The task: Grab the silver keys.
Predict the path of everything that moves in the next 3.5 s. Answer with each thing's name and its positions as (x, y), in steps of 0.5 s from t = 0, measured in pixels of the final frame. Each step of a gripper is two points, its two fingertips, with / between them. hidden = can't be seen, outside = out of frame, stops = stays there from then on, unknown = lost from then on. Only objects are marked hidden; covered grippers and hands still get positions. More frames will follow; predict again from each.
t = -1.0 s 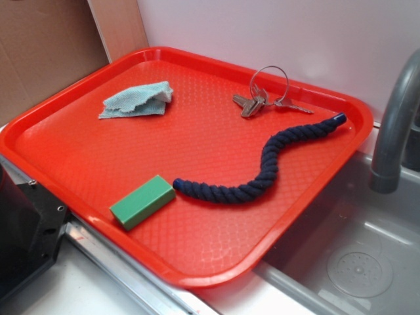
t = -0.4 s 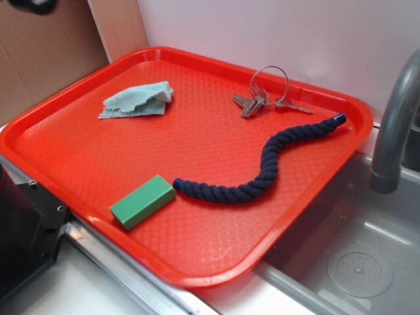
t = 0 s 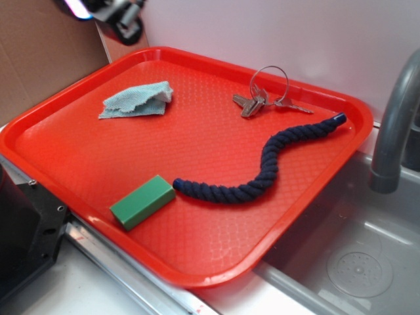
silver keys on a ring: (264, 98) (264, 98) (264, 98) (264, 98) (264, 98) (262, 97) (243, 87) (159, 37)
robot's right gripper: (96, 4)/(133, 18) (188, 34)/(214, 51) (244, 43)/(269, 56) (266, 70)/(291, 85) (276, 80)/(293, 89) (283, 84)/(292, 89) (249, 64)/(258, 68) outside

